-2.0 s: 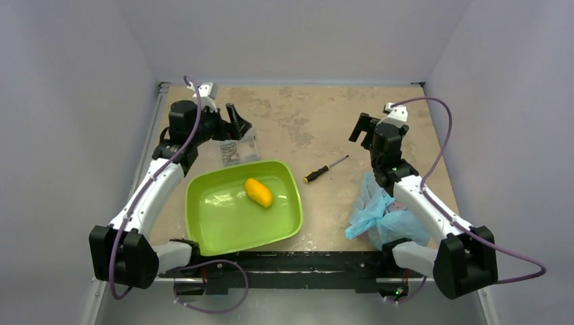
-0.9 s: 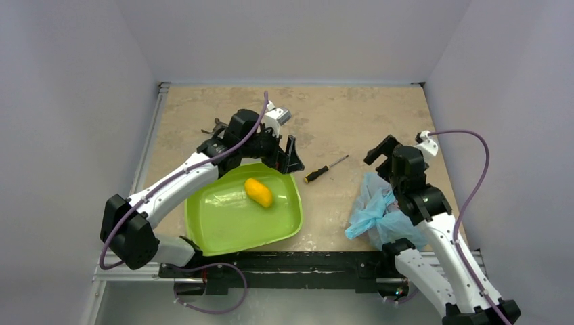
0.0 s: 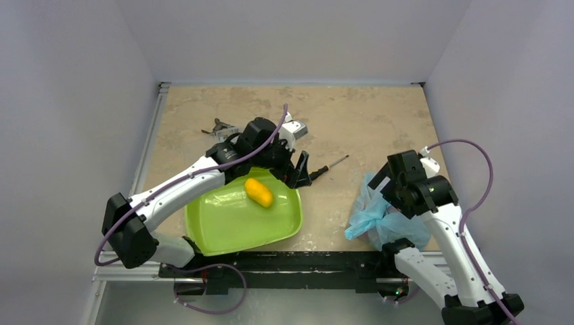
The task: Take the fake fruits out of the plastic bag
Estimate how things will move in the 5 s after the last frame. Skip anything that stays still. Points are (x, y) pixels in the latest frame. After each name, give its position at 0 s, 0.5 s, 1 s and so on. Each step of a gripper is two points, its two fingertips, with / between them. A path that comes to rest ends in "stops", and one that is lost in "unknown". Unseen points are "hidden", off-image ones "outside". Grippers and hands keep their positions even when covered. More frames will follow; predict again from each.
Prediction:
light blue plastic bag: (389, 215) (379, 213) (363, 206) (348, 204) (344, 205) stops
round green fruit: hidden hidden (375, 231) (359, 227) (355, 227) (355, 227) (355, 227) hidden hidden hidden hidden
robot's left gripper: (294, 168)/(310, 182) (293, 170)/(310, 184) (296, 174)/(310, 186) (307, 187)/(317, 197) (313, 197)/(319, 204) (316, 203)/(316, 203) (316, 202)/(316, 202) (313, 183)/(313, 183) stops
robot's right gripper: (375, 187)/(398, 206) (368, 201)/(370, 202) (339, 189)/(339, 189) (316, 185)/(328, 187) (333, 200)/(348, 201) (330, 211)/(344, 209) (330, 210)/(335, 209) (356, 201)/(356, 201) (345, 187)/(355, 188) (321, 196)/(334, 192) (318, 201)/(329, 199)

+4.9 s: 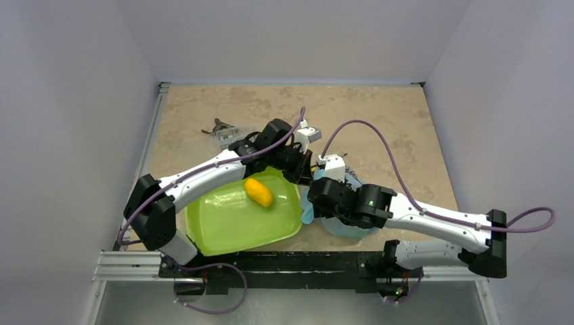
light blue plastic bag: (343, 202) (340, 200) (339, 200) (339, 200) (340, 200) (342, 197) (343, 197) (346, 197) (345, 198) (350, 188) (351, 187)
robot's left gripper: (314, 184)/(314, 184) (313, 182)/(313, 182) (310, 179)/(310, 179) (311, 179)/(311, 179) (310, 178)/(310, 178) (304, 173)/(304, 173) (296, 172)/(307, 179) (310, 158)/(324, 168) (325, 160)/(330, 164) (344, 137)/(344, 137) (364, 128)/(365, 128)
robot's right gripper: (317, 203)/(329, 200) (337, 194)/(337, 194) (347, 186)/(353, 187) (315, 194)/(333, 193) (319, 192)/(323, 192) (338, 188)/(338, 188) (338, 187)/(338, 187) (345, 189)/(345, 189) (344, 190)/(344, 190) (359, 186)/(359, 186) (354, 186)/(355, 185)

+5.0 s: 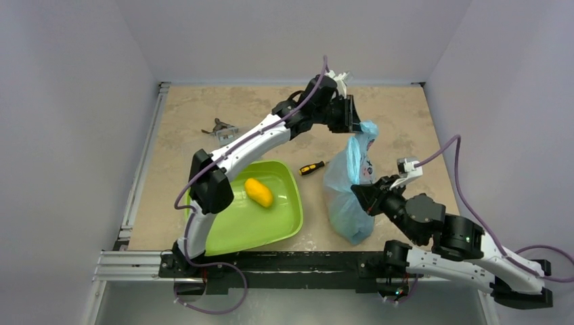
robot's left gripper: (361, 129)/(364, 129) (300, 149)/(317, 154) (308, 167)/(326, 171) (320, 160)/(331, 163) (329, 167)/(329, 167) (334, 180)/(334, 180) (332, 206)/(332, 206) (337, 206)/(337, 206) (352, 237)/(352, 237) (339, 233)/(346, 256) (298, 189)/(311, 218)
robot's right gripper: (352, 186)/(353, 186) (332, 194)/(337, 192) (332, 191)/(357, 190) (348, 172)/(377, 177) (336, 158)/(363, 162) (332, 170)/(345, 174) (356, 151)/(356, 151) (377, 122)/(377, 122) (370, 132)/(370, 132) (357, 162)/(381, 161) (342, 190)/(364, 182)

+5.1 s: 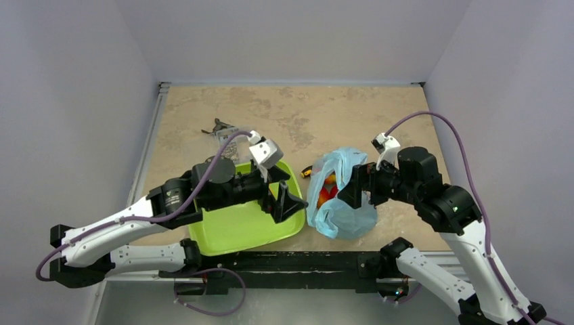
light blue plastic bag: (343, 195) (343, 195) (342, 193) (340, 176) (341, 177) (339, 178) (339, 179) (339, 180) (338, 180) (336, 183) (334, 185)
round red fruit: hidden hidden hidden hidden (341, 163) (331, 164) (330, 164) (329, 164) (328, 164) hidden (324, 169)
robot's left gripper: (292, 178)/(309, 202) (312, 162)/(332, 174) (329, 154)/(329, 154) (321, 119)/(321, 119) (302, 139)/(313, 134) (274, 153)/(291, 158) (303, 147)/(317, 149) (327, 127)/(327, 127) (336, 115)/(336, 115) (295, 138)/(310, 139) (274, 178)/(288, 182)
robot's right gripper: (340, 194)/(362, 187) (337, 194)/(358, 195) (323, 207)/(336, 206) (340, 204)/(340, 204) (349, 189)/(349, 189) (333, 192)/(354, 187) (315, 197)/(331, 174) (297, 199)/(297, 199) (298, 234)/(298, 234) (301, 232)/(316, 213) (320, 193)/(348, 192)

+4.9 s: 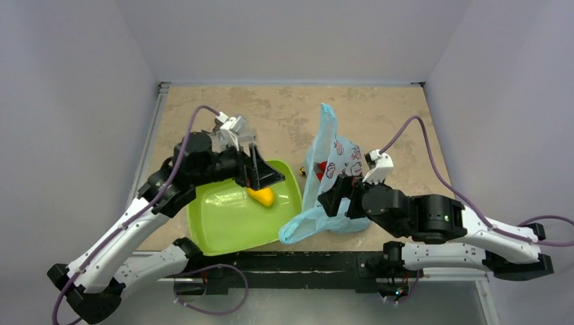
light blue plastic bag: (334, 185) (334, 186) (335, 187) (330, 190) (329, 190) (330, 188) (330, 193) (330, 198) (328, 198) stops
round red fruit: (324, 169) hidden hidden (340, 172) (339, 172) (342, 168) (341, 175) (341, 176) (342, 177) hidden hidden
yellow banana: hidden hidden hidden (332, 180) (332, 180) hidden (342, 183) (341, 184) (342, 186) (343, 190) (343, 191)
robot's left gripper: (269, 170)/(284, 176) (299, 209)/(307, 213) (313, 234)/(318, 238) (296, 209)/(312, 227) (298, 197)/(316, 204) (328, 226)/(339, 231) (314, 227)/(328, 237) (329, 204)/(335, 208) (340, 195)/(341, 195) (336, 213)/(340, 215) (330, 216)/(345, 226)
robot's right gripper: (319, 197)/(345, 195) (318, 180)/(345, 180) (325, 182)/(337, 182) (344, 178)/(344, 178) (341, 177)/(341, 177) (351, 148)/(351, 148) (356, 173)/(356, 173) (348, 176)/(348, 176) stops

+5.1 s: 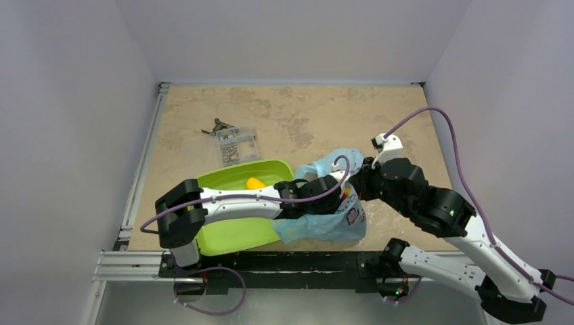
light blue plastic bag: (324, 199) (327, 202) (329, 202) (327, 202) (325, 201) (324, 201) (325, 199) (337, 196) (355, 203) (349, 210) (346, 214)
round green fruit: hidden hidden hidden hidden (330, 192) (332, 179) (305, 189) (254, 209) (270, 218) (273, 225) (274, 225)
round red fruit: hidden (320, 178) (321, 177) (332, 179) (342, 181) (345, 180) (342, 180) hidden hidden (359, 188) (355, 188)
yellow banana: (343, 191) (337, 193) (330, 190) (333, 191) (335, 193) (335, 192) (335, 189) (332, 180) (349, 198) (347, 203) (346, 203)
red apple: hidden (338, 204) hidden hidden (336, 207) (338, 207) hidden hidden hidden (356, 211) (355, 211)
red-orange mango: hidden hidden hidden hidden (317, 205) (317, 205) hidden (318, 198) hidden (341, 219) (340, 222)
robot's left gripper: (330, 216)/(347, 227) (317, 222)/(334, 233) (328, 220)/(343, 230) (329, 209)/(344, 221) (321, 200)/(337, 212) (329, 164)/(346, 172) (300, 171)/(312, 181) (242, 199)/(260, 205) (263, 206)/(280, 211) (268, 193)/(292, 203) (316, 177)/(332, 201)
robot's right gripper: (351, 178)/(351, 178) (351, 186)/(351, 186) (353, 185)/(353, 185) (360, 178)/(360, 178) (358, 170)/(358, 170) (359, 182)/(359, 182) (363, 175)/(363, 175) (384, 165)/(384, 165) (382, 164)/(382, 164) (360, 181)/(360, 181) (358, 183)/(358, 183)

